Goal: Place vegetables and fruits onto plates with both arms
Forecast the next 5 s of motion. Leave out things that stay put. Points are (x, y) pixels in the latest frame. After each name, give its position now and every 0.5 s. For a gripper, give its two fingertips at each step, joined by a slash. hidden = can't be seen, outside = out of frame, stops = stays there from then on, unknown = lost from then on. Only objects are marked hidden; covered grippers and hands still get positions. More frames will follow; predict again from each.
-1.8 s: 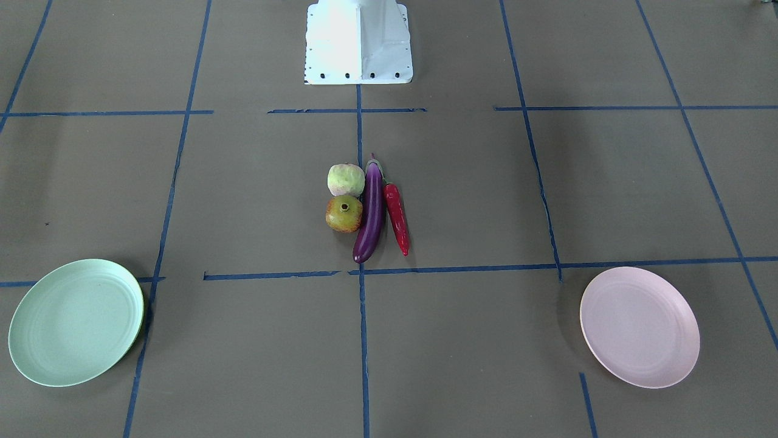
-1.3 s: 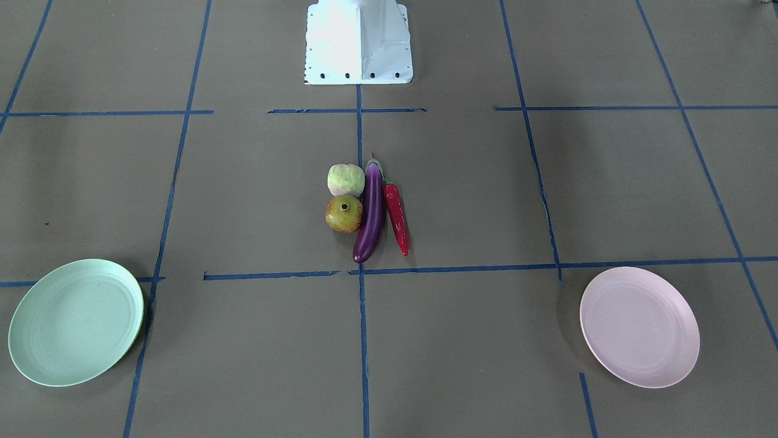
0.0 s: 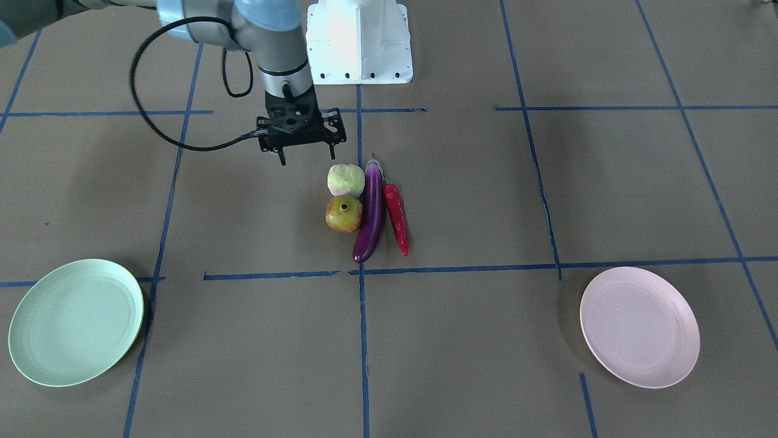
pale green round fruit: (345, 180) (345, 180) (345, 180) (349, 179) (316, 185) (259, 194) (188, 219) (94, 270) (60, 289) stops
robot's right gripper: (330, 158)/(285, 164) (366, 166)/(323, 168) (368, 175)/(326, 176) (367, 180)/(329, 180) (368, 158)/(333, 160) (317, 154)/(276, 156) (207, 222)/(161, 231) (107, 270)/(63, 285) (75, 282)/(33, 297) (90, 286)/(37, 301) (164, 272)/(113, 285)

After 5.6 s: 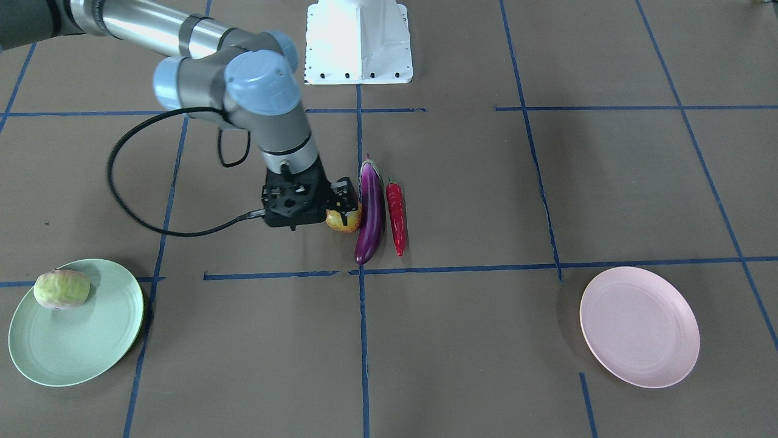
yellow-red pomegranate: (344, 214) (344, 214) (344, 214) (319, 230) (279, 254) (148, 295) (128, 293) (114, 289) (106, 287) stops
robot's left gripper: outside outside outside outside outside outside outside outside outside outside outside/(761, 188)
robot's right gripper: (341, 225)/(293, 230) (375, 205)/(330, 207) (368, 208)/(325, 210) (364, 209)/(328, 212) (307, 243)/(266, 249) (172, 284)/(126, 298) (130, 294)/(87, 309) (121, 283)/(78, 298) (124, 273)/(68, 289) (58, 244)/outside outside

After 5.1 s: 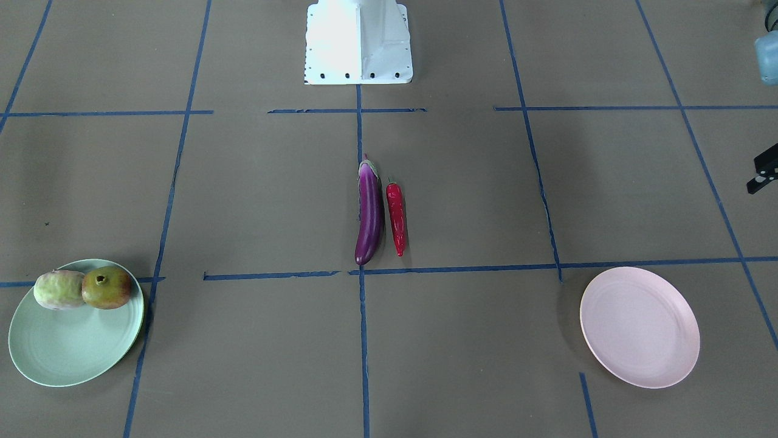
purple eggplant: (370, 211) (370, 211) (370, 211) (370, 211) (370, 211) (370, 212) (370, 212) (388, 223) (423, 242) (494, 272) (627, 318)
robot's left gripper: outside/(751, 191) (626, 213)/(580, 201) (471, 197)/(427, 193) (386, 204)/(345, 205) (375, 209)/(339, 211) (379, 214)/(344, 216) (388, 216)/(354, 219) (384, 215)/(357, 217) (381, 220)/(366, 221) (508, 273)/(494, 274) (641, 320)/(629, 321)

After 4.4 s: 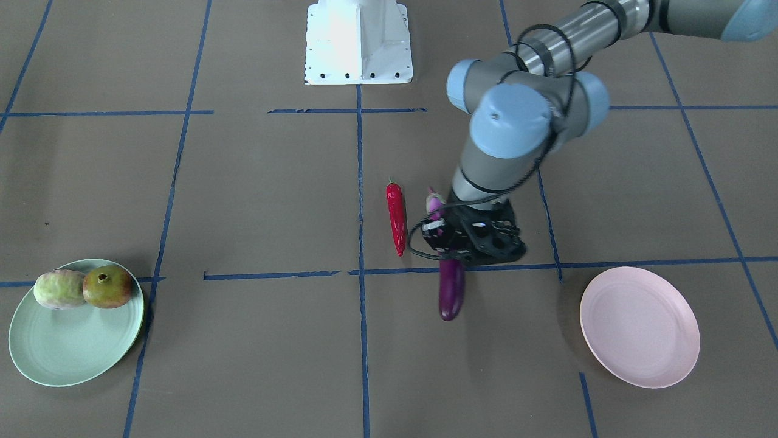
purple eggplant: (447, 255) (604, 310) (642, 325) (651, 329) (647, 328) stops
red chili pepper: (396, 218) (396, 218) (396, 218) (396, 218) (396, 218) (396, 218) (397, 219) (400, 224) (466, 262) (562, 303) (614, 321)
robot's left gripper: (454, 254)/(441, 255) (619, 311)/(607, 312) (651, 324)/(635, 324) (659, 311)/(609, 310) (552, 251)/(504, 255) (445, 207)/(403, 213) (413, 196)/(376, 203) (401, 203)/(387, 206) (449, 234)/(435, 237) (581, 277)/(564, 278) (631, 296)/(614, 295)

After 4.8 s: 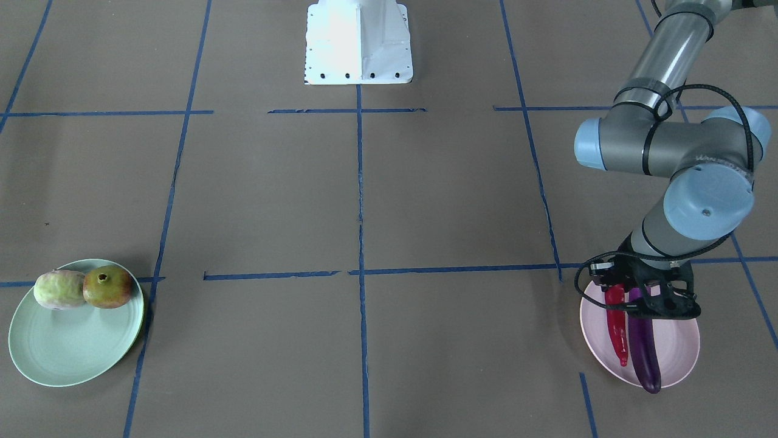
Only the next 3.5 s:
robot's left gripper: (621, 288)/(604, 288) (636, 299)/(613, 297) (705, 293)/(656, 286) outside outside outside outside outside

